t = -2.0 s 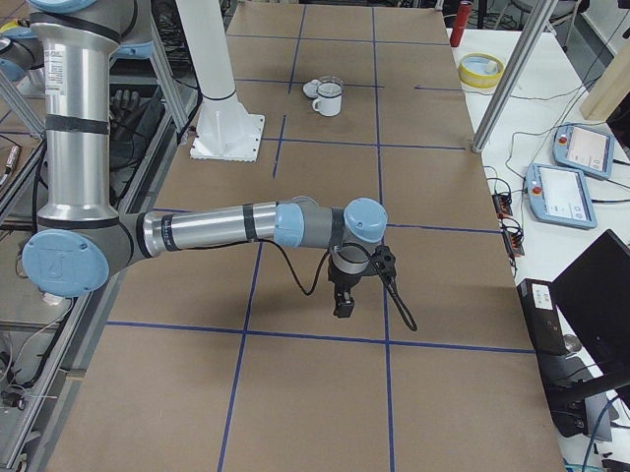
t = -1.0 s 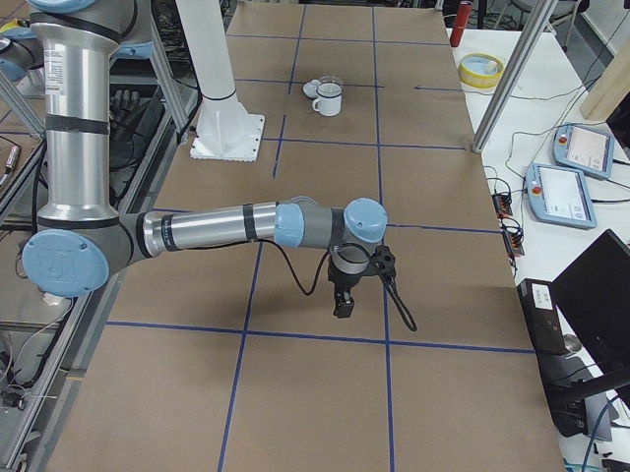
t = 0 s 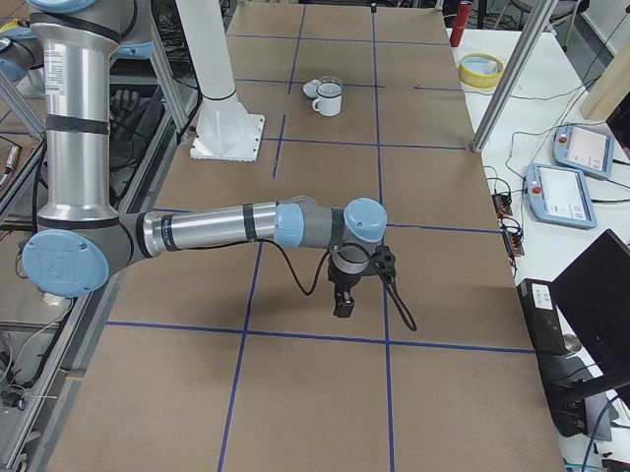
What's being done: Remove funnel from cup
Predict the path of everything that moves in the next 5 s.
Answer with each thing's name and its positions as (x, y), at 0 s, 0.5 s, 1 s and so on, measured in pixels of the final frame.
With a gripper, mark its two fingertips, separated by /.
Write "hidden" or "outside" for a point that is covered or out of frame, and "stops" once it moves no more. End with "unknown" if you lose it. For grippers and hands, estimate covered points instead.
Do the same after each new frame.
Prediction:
clear glass funnel: (330, 87) (330, 87) (330, 87) (330, 87) (330, 87) (330, 87) (330, 85) (349, 68) (369, 55) (385, 70) (402, 85)
robot's left gripper: (371, 11)/(371, 17) (352, 54)/(358, 61) (333, 78)/(338, 88) (329, 89)/(333, 98) (330, 93)/(333, 100) (330, 96)/(332, 100) (330, 94)/(330, 95) (338, 65)/(338, 65) (381, 53)/(381, 53) (414, 72)/(414, 72) (419, 85)/(420, 85)

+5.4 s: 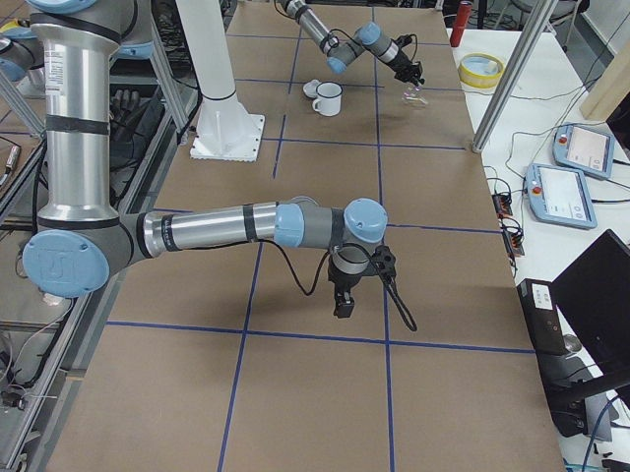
white lid with knob: (313, 88) (313, 88) (313, 88) (313, 88) (313, 88) (313, 88) (313, 88) (313, 88) (313, 88) (313, 88) (319, 75)
robot's left gripper: (417, 87)/(420, 86) (402, 74)/(415, 72) (372, 45)/(376, 51) (336, 50)/(335, 57) (311, 72)/(312, 82) (312, 79)/(313, 90) (313, 82)/(313, 92) (315, 82)/(313, 91) (315, 82)/(313, 91) (314, 84)/(314, 89) (319, 77)/(318, 81)

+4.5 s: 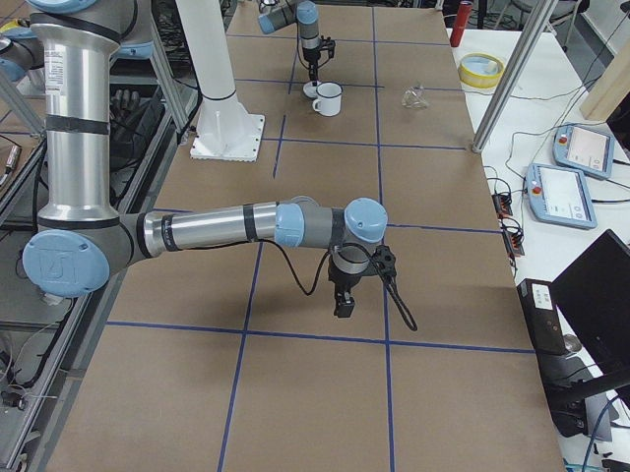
white lid with knob: (313, 88) (319, 75) (326, 62) (330, 67) (330, 75) (330, 81) (327, 84) (326, 85) (328, 84) stops
robot's left gripper: (314, 84)/(314, 89) (318, 77)/(318, 81) (325, 57)/(325, 61) (332, 65)/(332, 69) (332, 74)/(332, 79) (328, 78)/(328, 83) (325, 81)/(326, 86) (325, 81)/(325, 86) (328, 79)/(328, 84) (331, 78)/(332, 82) (333, 81)/(333, 85)

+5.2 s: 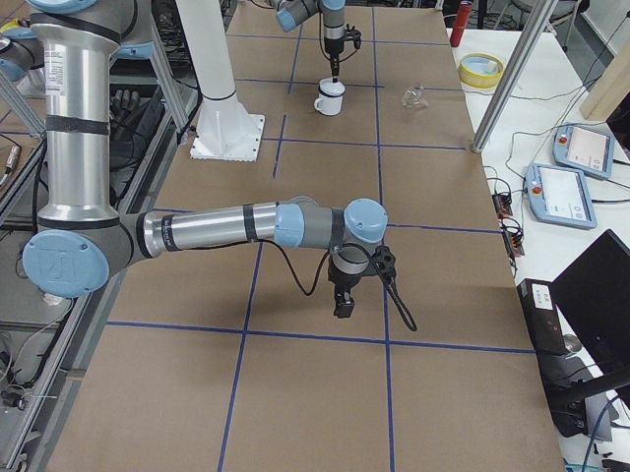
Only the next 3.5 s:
robot's left gripper: (333, 81)/(333, 86) (333, 76)/(334, 86) (347, 60)/(347, 71) (357, 24)/(353, 32) (348, 15)/(347, 23) (344, 3)/(340, 10) outside/(338, 6) outside/(338, 0)

